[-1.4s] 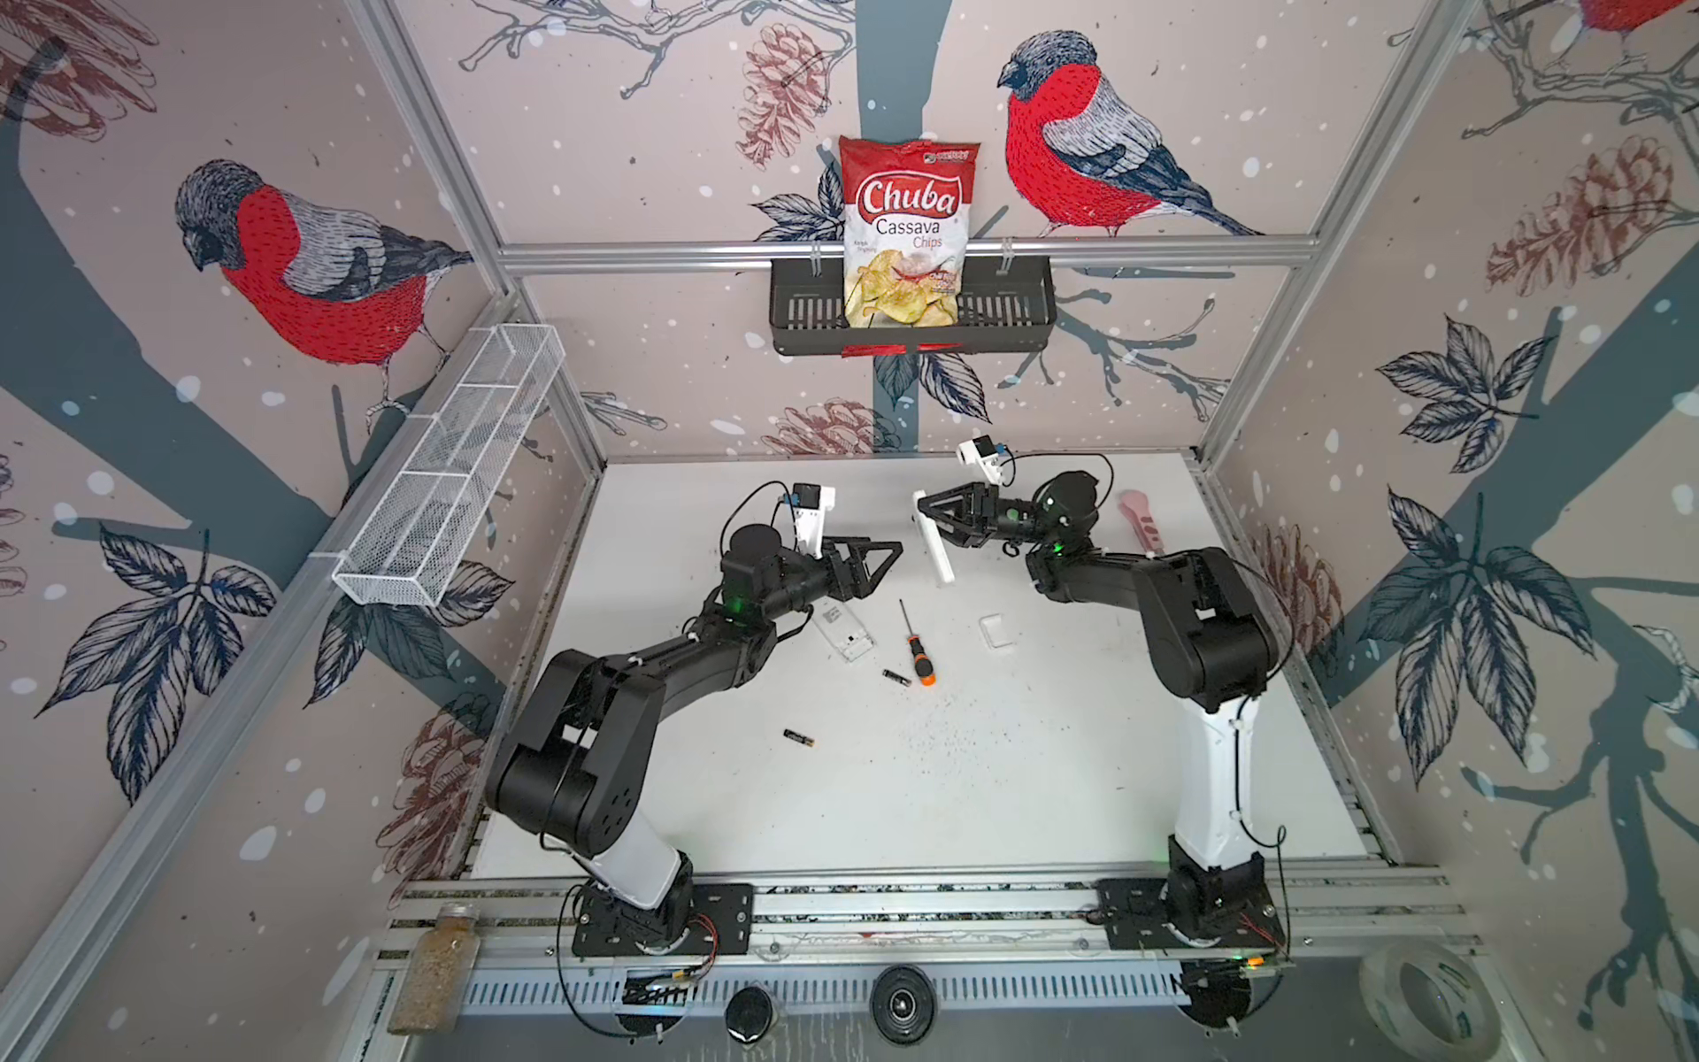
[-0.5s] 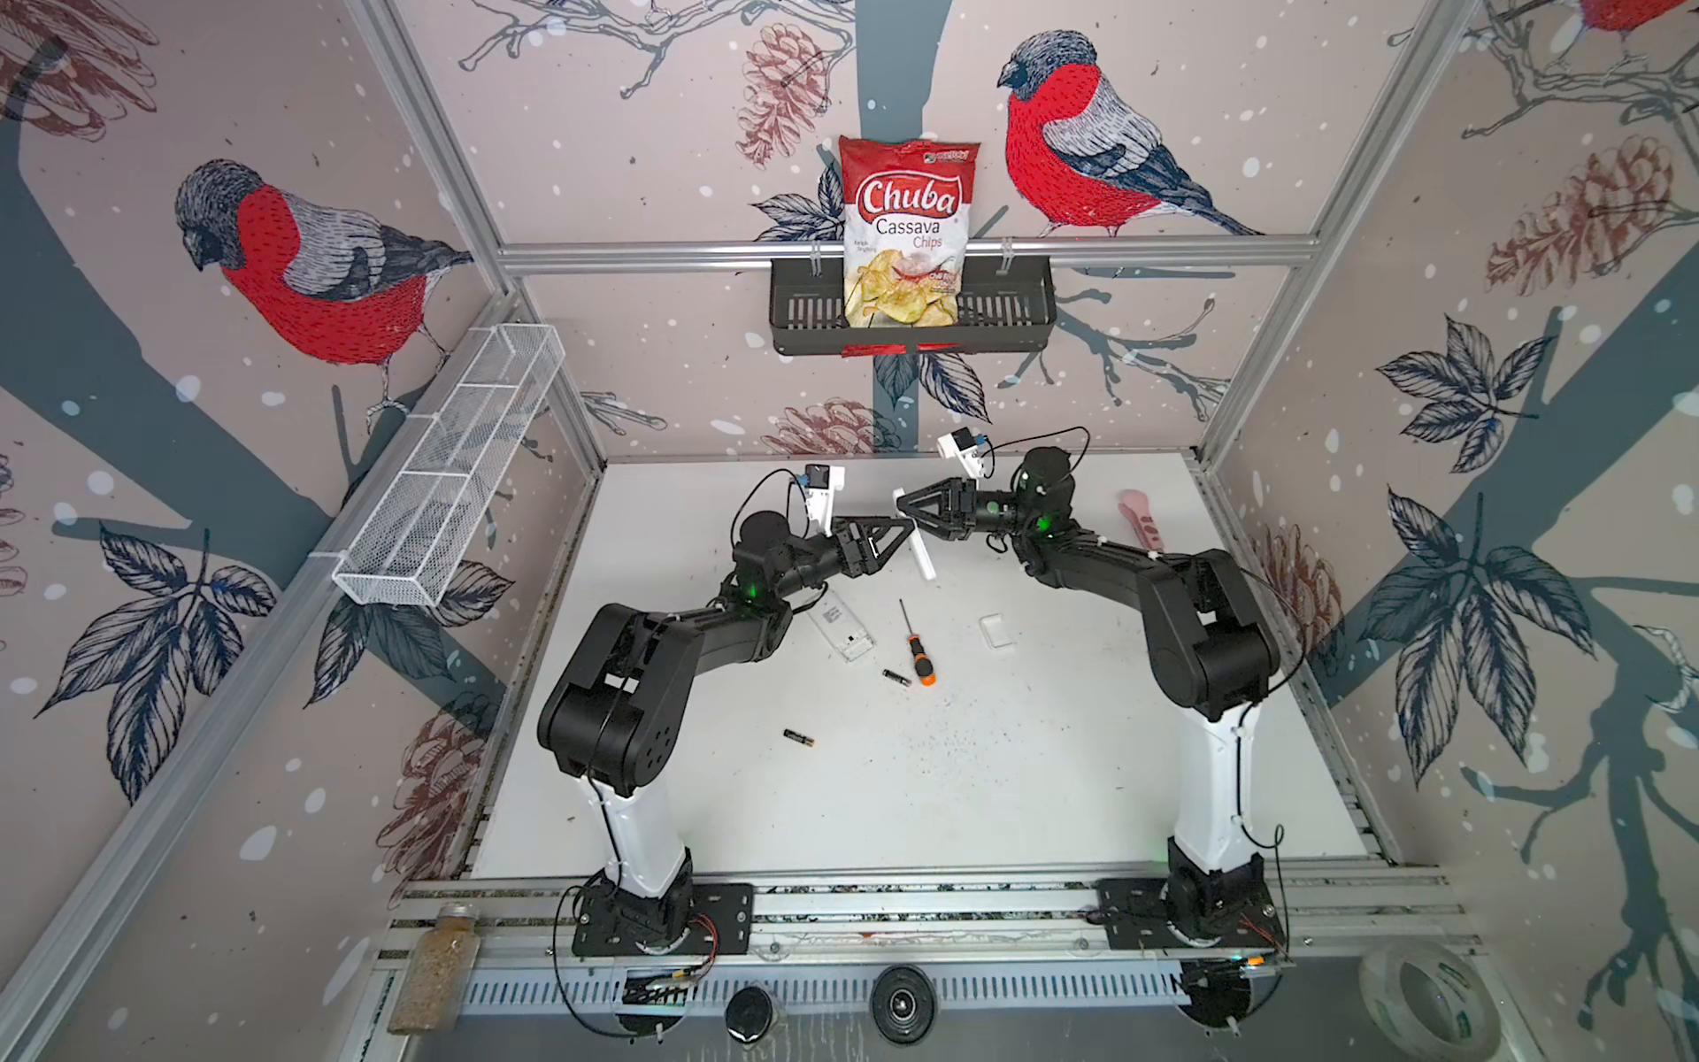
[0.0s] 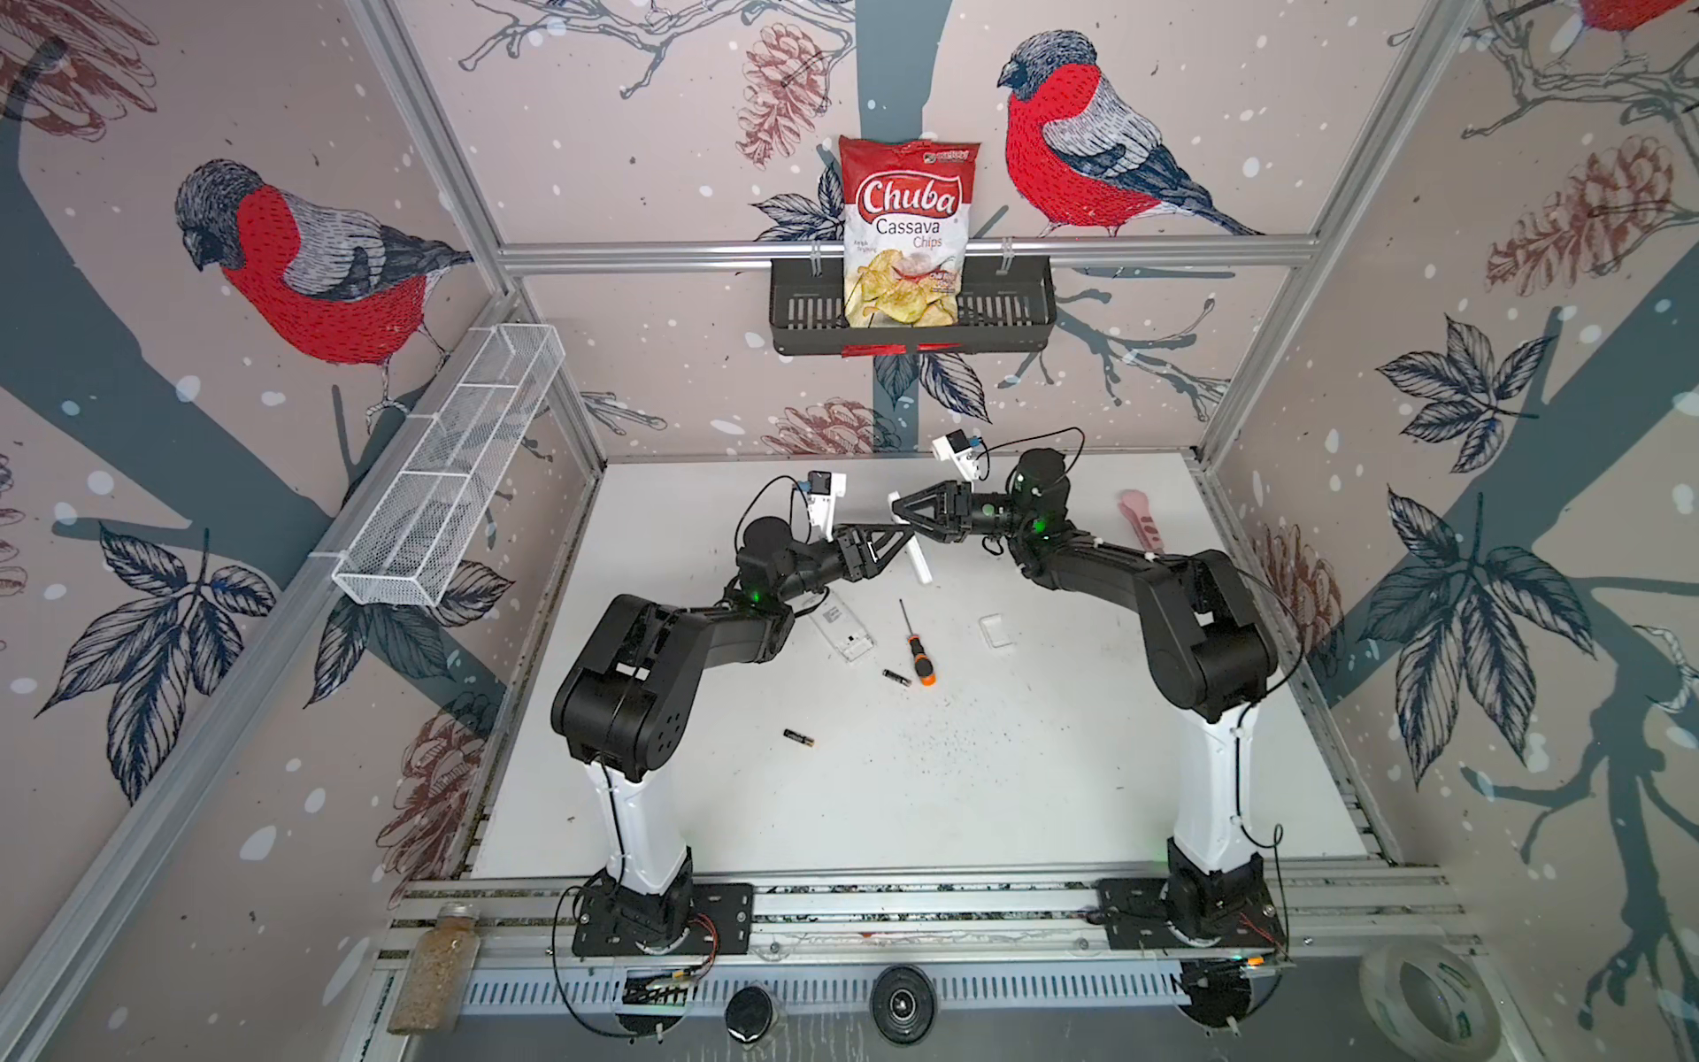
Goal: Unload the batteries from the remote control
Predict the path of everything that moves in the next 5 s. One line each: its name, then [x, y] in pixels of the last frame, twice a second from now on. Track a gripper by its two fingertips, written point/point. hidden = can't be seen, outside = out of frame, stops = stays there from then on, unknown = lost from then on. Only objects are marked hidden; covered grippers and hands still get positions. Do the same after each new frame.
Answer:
white remote control: [910, 539] [909, 539] [907, 539] [905, 539] [905, 539] [902, 539] [891, 525] stops
robot's left gripper: [894, 528]/[911, 530] [896, 526]/[912, 528] [899, 528]/[910, 528] [898, 528]/[912, 529] [900, 529]/[910, 528] [897, 529]/[907, 529] [886, 519]/[900, 517] [870, 505]/[891, 495] stops
robot's right gripper: [892, 508]/[892, 516] [888, 510]/[888, 517] [888, 509]/[887, 515] [886, 510]/[886, 517] [887, 507]/[886, 512] [888, 501]/[889, 509] [912, 484]/[927, 497] [930, 558]/[963, 559] [926, 561]/[955, 558] [905, 548]/[931, 545] [891, 546]/[914, 544]

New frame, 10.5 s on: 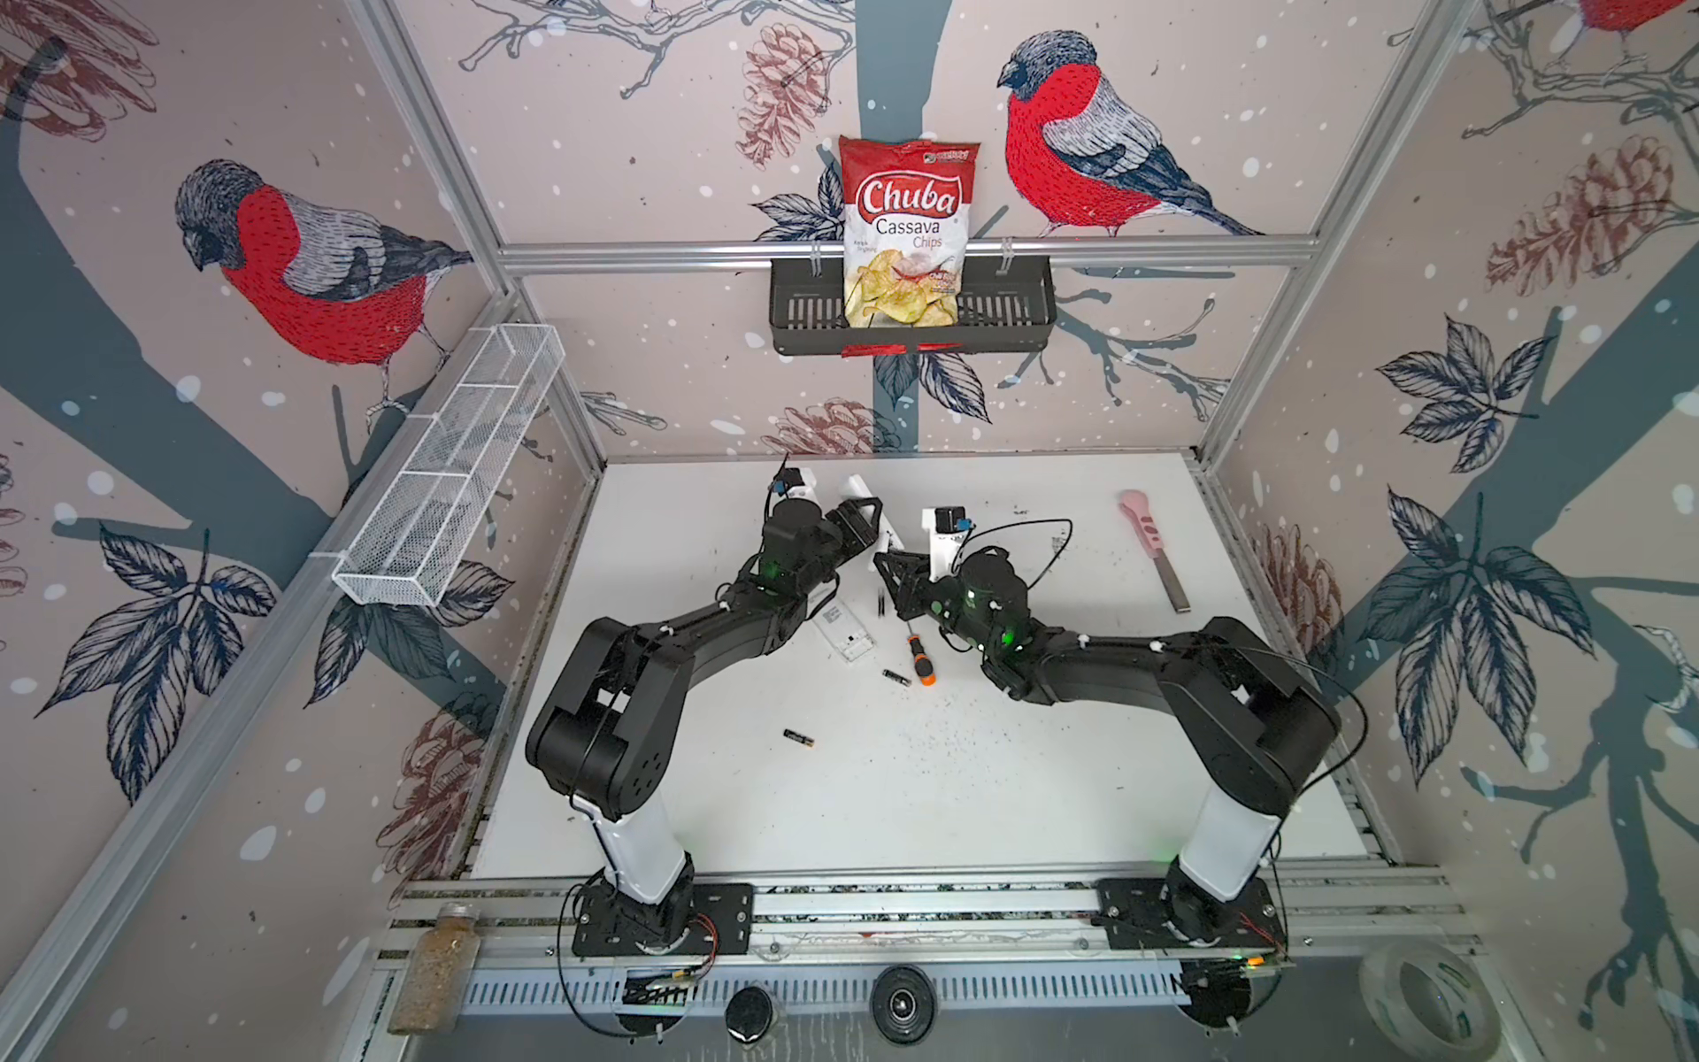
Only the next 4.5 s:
white remote control: [873, 518] [873, 518] [873, 526] [871, 533] [857, 528] [848, 545] stops
robot's left gripper: [857, 517]/[878, 502] [856, 517]/[878, 503] [856, 520]/[878, 505] [856, 524]/[884, 515] [842, 511]/[872, 508] [828, 539]/[863, 539] [818, 512]/[875, 512] [717, 578]/[780, 578] [680, 595]/[743, 592] [662, 603]/[724, 595]
robot's right gripper: [876, 556]/[885, 554] [878, 556]/[888, 554] [887, 552]/[898, 549] [974, 544]/[989, 545] [985, 557]/[1002, 559] [988, 558]/[1007, 562] [994, 545]/[1044, 552] [1099, 577]/[1165, 596] [1122, 573]/[1194, 590] [1151, 593]/[1224, 614]

